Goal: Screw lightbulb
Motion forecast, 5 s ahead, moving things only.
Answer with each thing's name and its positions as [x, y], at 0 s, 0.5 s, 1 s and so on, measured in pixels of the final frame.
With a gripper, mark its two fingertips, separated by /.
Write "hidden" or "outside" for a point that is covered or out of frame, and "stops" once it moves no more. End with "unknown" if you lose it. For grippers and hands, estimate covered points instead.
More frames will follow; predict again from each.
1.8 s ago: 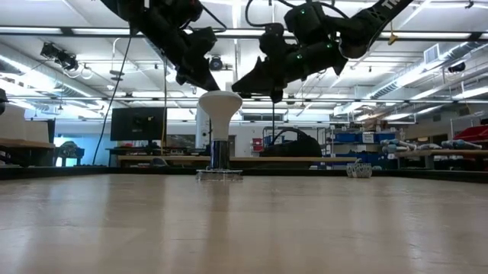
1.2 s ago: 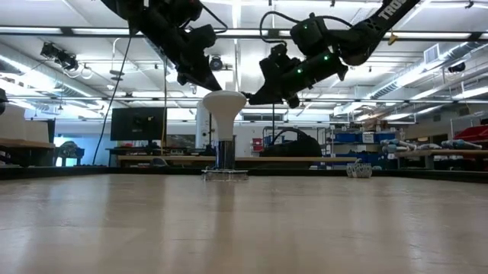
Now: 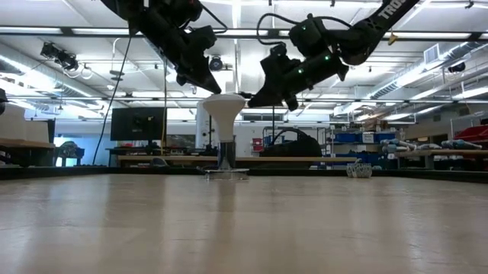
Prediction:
white light bulb: [224, 117] [227, 117] [230, 117] [230, 117] [231, 117] [233, 117] [236, 117] [222, 131] [171, 149] [155, 154] [171, 154]
chrome lamp socket with base: [226, 162] [228, 162] [229, 162] [230, 162] [232, 162] [233, 162] [239, 162] [253, 163] [258, 163] stops
robot's left gripper: [220, 93]/[220, 93] [223, 89]/[223, 89] [219, 89]/[219, 89] [222, 99]/[222, 99] [222, 99]/[222, 99] [222, 99]/[222, 99] [221, 100]/[221, 100] [222, 100]/[222, 100] [219, 103]/[219, 103] [220, 111]/[220, 111] [229, 103]/[229, 103]
robot's right gripper: [249, 105]/[249, 105] [247, 88]/[247, 89] [244, 87]/[244, 88] [248, 94]/[248, 95] [250, 96]/[250, 96] [247, 92]/[247, 92] [253, 98]/[253, 98] [257, 101]/[257, 102] [262, 108]/[262, 108] [262, 113]/[262, 114] [267, 113]/[267, 113]

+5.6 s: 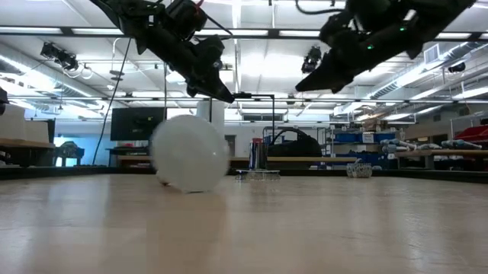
white light bulb: [190, 154] [177, 155] [165, 157] [134, 157] [90, 156] [108, 155] [178, 154] [217, 158] [200, 158] [156, 157] [107, 157]
robot's left gripper: [234, 98]/[234, 98] [237, 93]/[237, 93] [238, 92]/[238, 92] [240, 89]/[240, 89] [246, 78]/[246, 78] [246, 61]/[246, 61] [250, 50]/[250, 50] [228, 52]/[228, 52] [192, 60]/[192, 60] [151, 64]/[151, 64] [134, 59]/[134, 59]
robot's right gripper: [296, 90]/[296, 90] [331, 86]/[331, 86] [362, 79]/[362, 79] [376, 82]/[376, 82] [381, 75]/[381, 75] [381, 75]/[381, 75] [381, 79]/[381, 79] stops

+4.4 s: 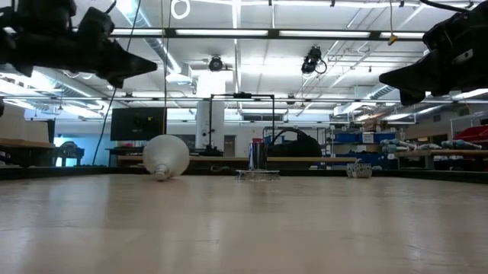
white light bulb: [166, 157] [117, 157] [85, 157] [100, 154] [159, 155] [217, 158] [208, 158] [170, 158] [133, 157] [100, 157] [79, 156]
robot's left gripper: [157, 63]/[157, 63] [135, 62]/[135, 62] [137, 72]/[137, 72] [135, 77]/[135, 77] [136, 84]/[136, 84] stops

